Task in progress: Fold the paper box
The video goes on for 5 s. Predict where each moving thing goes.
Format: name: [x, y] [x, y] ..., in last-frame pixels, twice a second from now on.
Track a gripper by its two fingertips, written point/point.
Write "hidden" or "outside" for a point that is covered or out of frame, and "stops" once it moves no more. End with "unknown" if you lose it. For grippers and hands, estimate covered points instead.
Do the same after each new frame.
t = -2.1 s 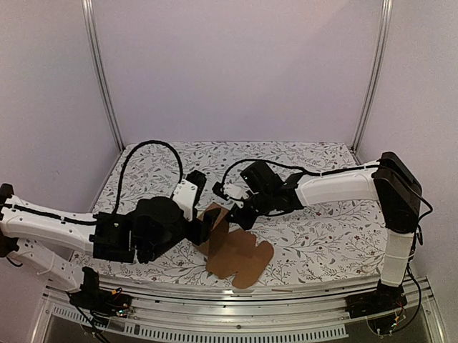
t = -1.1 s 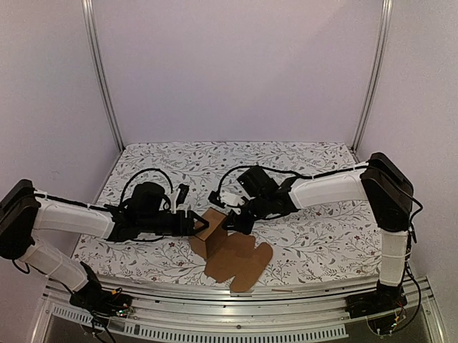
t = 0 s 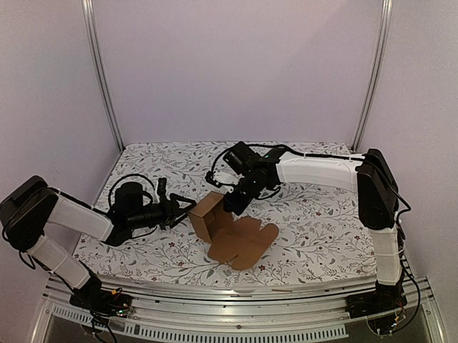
brown cardboard box: [229, 231] [255, 238] [273, 247] [269, 255] [270, 254] [269, 253] [270, 253] [269, 252] [271, 248] [277, 239] [273, 229]
robot's left gripper: [190, 211]/[195, 203] [172, 205]/[181, 198] [167, 213]/[176, 206] [167, 216]/[176, 210] [168, 218]/[177, 212] [169, 218]/[178, 212] [173, 209]/[183, 202] [175, 208]/[185, 202] [174, 207]/[183, 201] stops
robot's right gripper: [226, 209]/[227, 208] [267, 231]/[267, 230] [264, 242]/[263, 236] [269, 253]/[269, 248] [263, 248]/[263, 246] [262, 248]/[262, 244] [261, 249]/[261, 243] [260, 251]/[260, 244] [260, 240]/[260, 234] [260, 223]/[260, 217] [256, 204]/[256, 203]

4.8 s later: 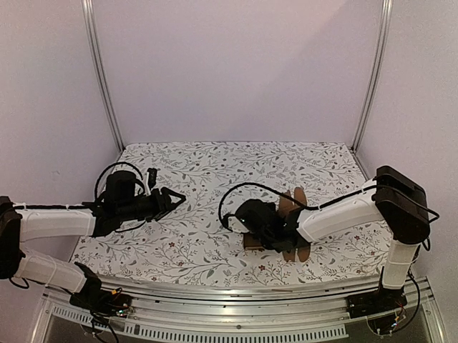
brown cardboard box: [280, 230] [266, 229] [263, 242] [261, 242] [261, 244] [268, 244] [270, 241] [271, 239] [266, 238] [268, 236] [266, 233]
robot's left gripper: [176, 205]/[185, 198] [179, 210]/[188, 203] [205, 235]/[215, 230] [228, 236]/[235, 231] [226, 236]/[233, 231] [225, 236]/[232, 231] [223, 237]/[231, 232] [230, 233]/[237, 228] [224, 235]/[232, 231] stops
robot's right gripper: [259, 211]/[259, 207] [247, 212]/[247, 211] [250, 234]/[250, 233] [246, 232]/[247, 228] [246, 236]/[247, 228] [261, 242]/[263, 230] [263, 239]/[264, 235] [256, 226]/[257, 223] [252, 225]/[254, 217] [264, 237]/[266, 231] [262, 231]/[262, 230]

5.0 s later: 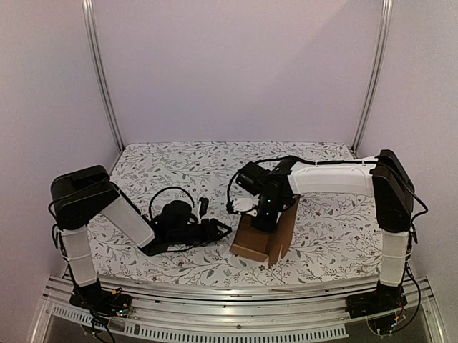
brown cardboard box: [266, 233] [261, 227] [263, 226] [259, 232] [264, 236] [270, 239] [265, 233] [270, 228] [282, 227] [295, 234] [299, 237]
robot's left gripper: [223, 234]/[231, 231] [231, 232]/[238, 228] [231, 231]/[237, 226] [214, 234]/[221, 229] [200, 233]/[210, 230] [201, 231]/[211, 229] [212, 229]/[221, 226] [210, 231]/[219, 228] [202, 231]/[213, 230] [225, 180]/[238, 182] [199, 197]/[213, 200]
robot's right gripper: [260, 226]/[260, 225] [248, 218]/[249, 217] [242, 211]/[243, 209] [250, 221]/[250, 218] [264, 239]/[265, 232] [259, 239]/[260, 233] [260, 222]/[261, 221] [257, 218]/[259, 213] [254, 191]/[261, 172] [319, 185]/[334, 177] [293, 212]/[300, 216]

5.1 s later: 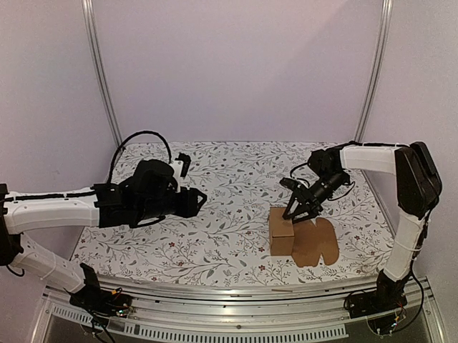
brown cardboard box: [299, 237] [285, 231] [271, 224] [252, 229] stops
robot's left gripper: [192, 196]/[207, 199] [180, 203]/[194, 206] [160, 198]/[175, 201] [145, 195]/[162, 199] [183, 198]/[197, 208] [206, 202]/[218, 214] [219, 195]/[231, 208] [219, 190]/[231, 206] [225, 189]/[236, 202] [223, 190]/[233, 204] [233, 202]/[237, 207]
robot's right gripper: [285, 217]/[290, 222] [272, 232]/[272, 232] [264, 243]/[264, 243] [259, 259]/[257, 247] [258, 220]/[255, 202] [276, 193]/[273, 174] [259, 202]/[259, 197] [257, 201]/[257, 201] [258, 201]/[258, 201] [256, 199]/[256, 199] [256, 196]/[256, 196]

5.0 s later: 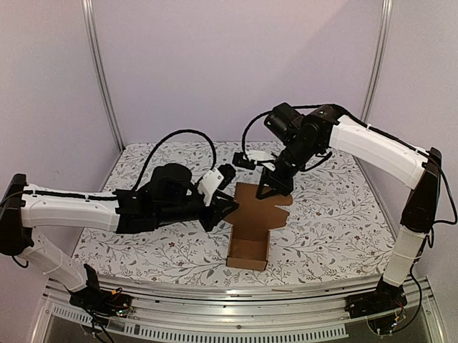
brown cardboard box: [252, 231] [251, 237] [251, 252] [248, 253] [248, 254] [253, 258] [251, 257] [248, 254] [244, 247] [244, 235] [245, 221]
robot's left gripper: [235, 202]/[239, 207] [224, 190]/[234, 205] [198, 191]/[207, 206] [221, 205]/[227, 220] [226, 210]/[230, 225] [240, 221]/[241, 228] [247, 222]/[247, 223] [245, 218]/[245, 219] [238, 213]/[238, 214] [235, 202]/[235, 202] [236, 191]/[237, 191]
robot's right gripper: [257, 197]/[257, 197] [259, 203]/[259, 203] [259, 217]/[259, 217] [256, 216]/[256, 216] [256, 217]/[256, 217] [259, 226]/[259, 226] [257, 226]/[257, 226] [269, 215]/[265, 207] [280, 206]/[277, 197] [266, 200]/[266, 198] [263, 192]/[269, 186]

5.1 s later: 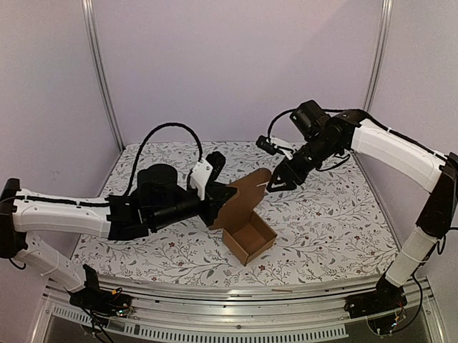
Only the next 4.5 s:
brown cardboard box: [245, 219] [241, 237] [241, 242] [243, 243] [245, 249] [244, 252] [247, 251] [250, 250] [253, 246] [253, 236]
robot's left gripper: [235, 189]/[235, 189] [234, 207]/[234, 208] [232, 204]/[233, 204] [236, 206]/[236, 207] [240, 212]/[240, 212] [236, 209]/[236, 210] [240, 213]/[240, 214] [239, 214]/[240, 217] [201, 209]/[212, 224] [227, 220]/[229, 224]
robot's right gripper: [270, 188]/[275, 182] [289, 180]/[290, 170] [279, 203]/[278, 193] [274, 216]/[270, 203] [267, 221]/[264, 212] [261, 218]/[261, 218] [263, 218]/[263, 218] [264, 220]/[264, 220] [271, 212]/[271, 211] [270, 205]/[270, 205]

